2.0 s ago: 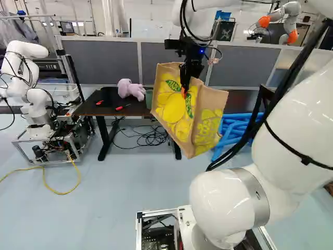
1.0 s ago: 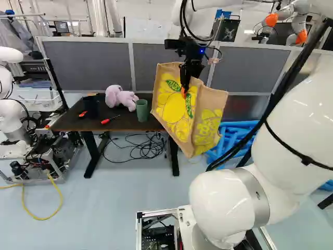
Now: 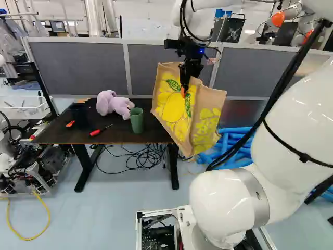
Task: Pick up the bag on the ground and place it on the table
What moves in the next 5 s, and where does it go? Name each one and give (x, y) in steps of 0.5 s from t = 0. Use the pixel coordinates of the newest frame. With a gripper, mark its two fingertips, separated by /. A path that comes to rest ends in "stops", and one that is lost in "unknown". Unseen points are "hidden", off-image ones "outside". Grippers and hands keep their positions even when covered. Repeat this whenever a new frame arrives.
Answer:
brown paper bag with yellow lemon print: (188, 109) (186, 106) (184, 103) (182, 99) (180, 97) (177, 98) (176, 101) (175, 103) stops
robot's right gripper: (184, 97)/(185, 97) (183, 95)/(184, 95) (182, 92)/(183, 92) (181, 88)/(182, 88) (179, 89)/(180, 89) (177, 90)/(177, 90) (175, 93)/(176, 93) (174, 97)/(175, 97) (171, 97)/(177, 97) (166, 96)/(183, 94) (167, 92)/(183, 90)

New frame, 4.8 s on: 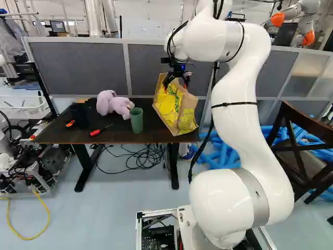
brown paper bag with yellow lemon print: (175, 105) (175, 105) (175, 105) (175, 105) (175, 105) (175, 105) (175, 104) (174, 102) (173, 99) (172, 96) (171, 94)
robot's right gripper: (166, 94)/(183, 92) (167, 90)/(184, 88) (168, 87)/(186, 86) (169, 82)/(187, 81) (169, 79)/(188, 78) stops

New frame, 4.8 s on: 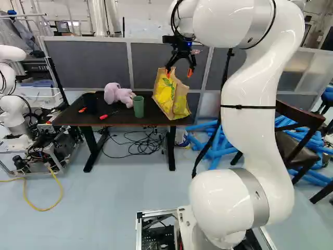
robot's right gripper: (169, 79)/(188, 78) (169, 79)/(188, 78) (169, 79)/(188, 78) (169, 79)/(188, 78) (169, 79)/(188, 78) (169, 79)/(188, 78) (169, 81)/(187, 79) (168, 84)/(187, 82) (168, 88)/(187, 85) (168, 92)/(187, 90) (169, 97)/(188, 95)

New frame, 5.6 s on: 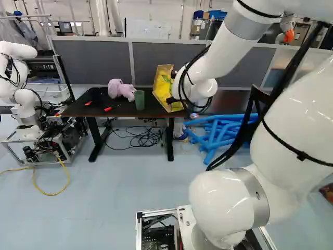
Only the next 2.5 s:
robot's right gripper: (170, 103)/(190, 101) (171, 107)/(192, 105) (171, 110)/(194, 109) (172, 112)/(195, 111) stops

